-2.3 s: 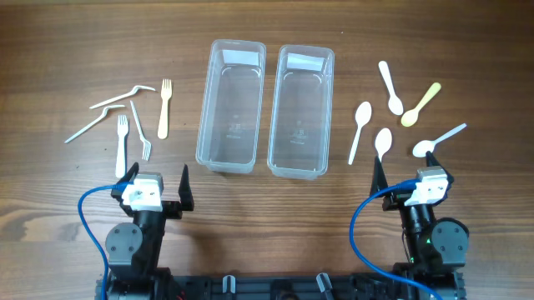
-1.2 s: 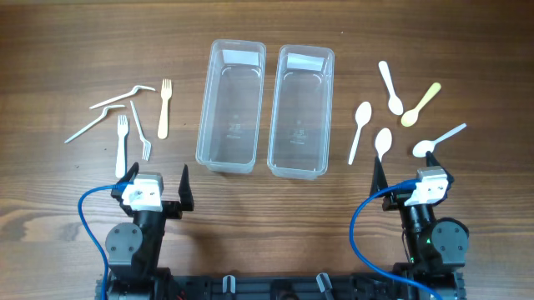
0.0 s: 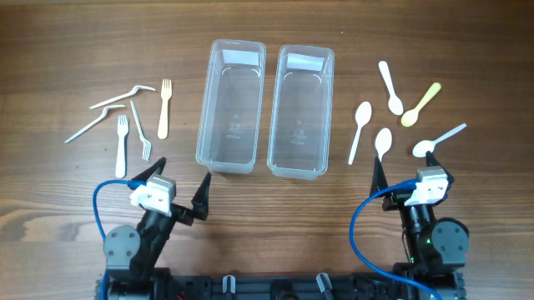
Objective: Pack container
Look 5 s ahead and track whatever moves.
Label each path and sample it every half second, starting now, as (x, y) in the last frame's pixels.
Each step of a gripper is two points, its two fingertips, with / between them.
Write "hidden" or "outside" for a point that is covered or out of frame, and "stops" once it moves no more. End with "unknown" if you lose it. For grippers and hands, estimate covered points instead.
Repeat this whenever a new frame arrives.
yellow plastic fork: (164, 108) (164, 108) (164, 108) (164, 108) (166, 109) (174, 111) (194, 114) (214, 117) (225, 121) stops
left gripper: (164, 157)/(209, 172) (143, 81)/(190, 81) (149, 88)/(184, 88) (153, 94)/(181, 94) (159, 98)/(178, 98) (170, 98)/(179, 98) (190, 98)/(200, 98) (210, 98)/(220, 98) (183, 80)/(210, 80) (116, 92)/(154, 81) (114, 117)/(143, 101)

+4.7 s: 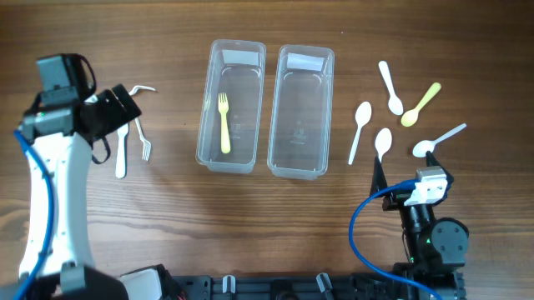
white plastic fork: (141, 133) (141, 133) (141, 133) (146, 127) (139, 94) (234, 99) (239, 120) stops
light blue plastic fork: (122, 146) (122, 146) (122, 146) (122, 146) (122, 146) (122, 146) hidden (122, 146) (122, 146) (126, 146) (144, 147)
left gripper: (98, 112)/(131, 94) (125, 121)/(151, 106) (131, 122)/(152, 111) (138, 119)/(146, 114) (133, 94)/(141, 89) (229, 99)/(237, 101) (212, 90)/(234, 92) (117, 108)/(143, 102) (118, 128)/(150, 124) (123, 129)/(143, 126) (139, 123)/(148, 121)

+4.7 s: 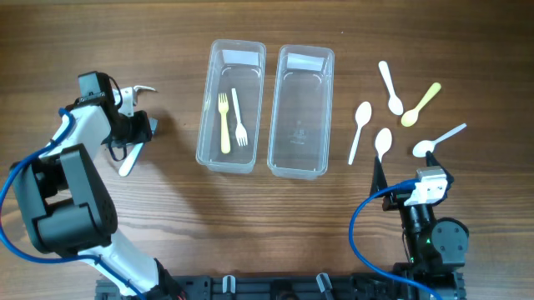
light blue plastic fork: (139, 147) (148, 148) (152, 148) (152, 148) (152, 148) (151, 148) (150, 148) (150, 107) (183, 84) (227, 100) (234, 107)
left gripper: (138, 128)/(148, 127) (139, 117)/(149, 115) (148, 121)/(156, 119) (159, 140)/(174, 142) (158, 137)/(178, 142) (148, 137)/(168, 141) (146, 141)/(159, 144) (146, 105)/(156, 106) (179, 82)/(189, 82) (193, 79)/(211, 77) (132, 76)/(157, 72)

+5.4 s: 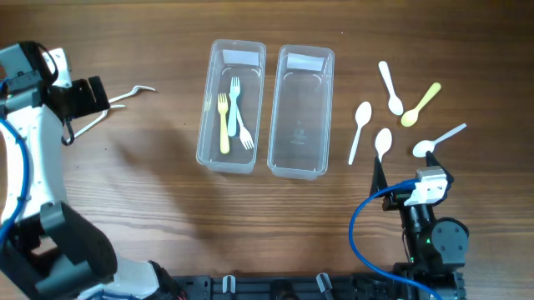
white plastic fork: (95, 122) (95, 122) (95, 122) (99, 124) (105, 129) (111, 133) (115, 134) (117, 134) (117, 135) hidden hidden
left gripper: (78, 92)/(102, 87) (82, 104)/(100, 105) (69, 118)/(82, 126) (72, 124)/(82, 132) (82, 133)/(90, 141) (92, 142)/(98, 151) (93, 105)/(110, 104) (109, 98)/(131, 96) (117, 111)/(132, 111) (154, 104)/(163, 105) (219, 82)/(225, 86)

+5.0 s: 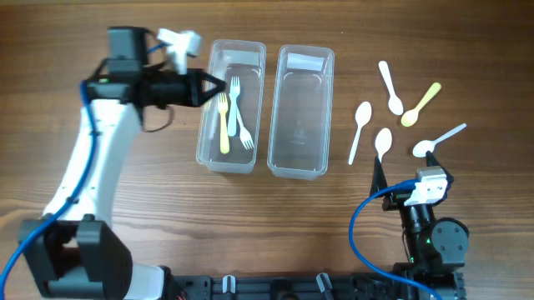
white plastic fork: hidden (124, 96) (124, 96) (124, 96) (124, 96) (125, 98) (131, 114) (134, 123) (134, 123) (134, 123) (128, 124)
left gripper: (219, 82)/(225, 86) (217, 75)/(230, 73) (170, 58)/(189, 60) (127, 49)/(145, 64) (128, 60)/(128, 90) (122, 66)/(123, 100) (122, 78)/(122, 116) (125, 89)/(124, 127) (123, 99)/(124, 135) (123, 110)/(124, 138) (118, 119)/(118, 129)

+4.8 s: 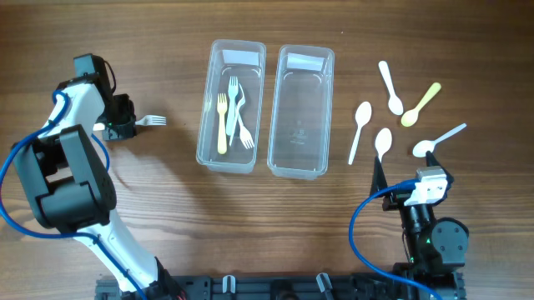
white plastic fork: (237, 113) (237, 113) (237, 113) (237, 113) (250, 109) stops
white plastic fork: (133, 123) (121, 125) (120, 69) (214, 79) (235, 110) (236, 118) stops
left gripper: (124, 119)/(124, 129) (109, 120)/(109, 130) (122, 64)/(118, 73) (210, 81)/(217, 83) (212, 62)/(238, 62) (94, 14)/(134, 50) (29, 57)/(106, 50) (2, 97)/(103, 52) stops
right gripper: (376, 157)/(428, 152) (376, 157)/(428, 152) (376, 157)/(428, 152) (376, 157)/(428, 152) (376, 157)/(428, 152) (376, 157)/(428, 152) (376, 157)/(428, 152) (374, 158)/(424, 152) (379, 142)/(420, 144) (378, 132)/(411, 140) (372, 141)/(397, 146)

